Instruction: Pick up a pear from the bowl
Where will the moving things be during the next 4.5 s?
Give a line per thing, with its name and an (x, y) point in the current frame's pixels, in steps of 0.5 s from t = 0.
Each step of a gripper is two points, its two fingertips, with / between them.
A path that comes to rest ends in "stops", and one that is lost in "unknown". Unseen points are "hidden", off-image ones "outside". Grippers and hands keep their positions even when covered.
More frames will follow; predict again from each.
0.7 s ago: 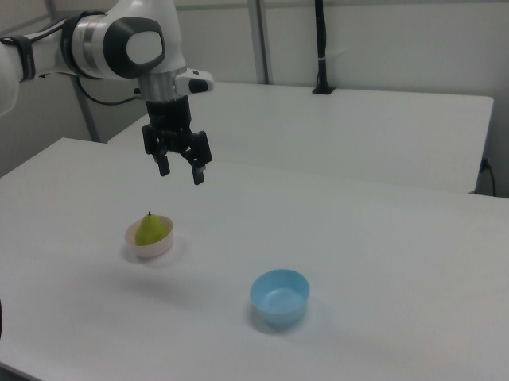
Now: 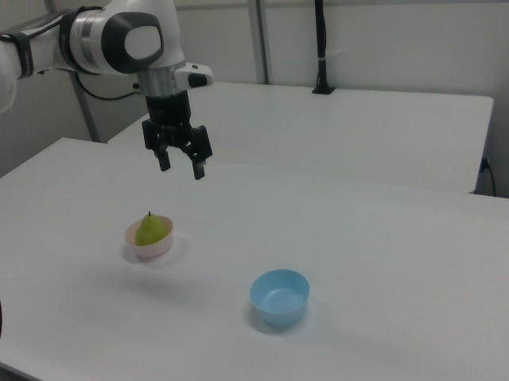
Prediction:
green pear: (150, 233) (150, 233) (149, 232) (148, 231) (168, 213) (189, 196) (209, 200) (229, 233) (231, 237) (231, 237)
gripper: (200, 177)/(168, 170) (164, 184)/(132, 180) (156, 217)/(125, 213) (159, 235)/(135, 233) (160, 230)/(140, 228) (172, 181)/(149, 178) (235, 206)/(212, 202) (241, 242)/(216, 239) (229, 190)/(197, 184) unknown

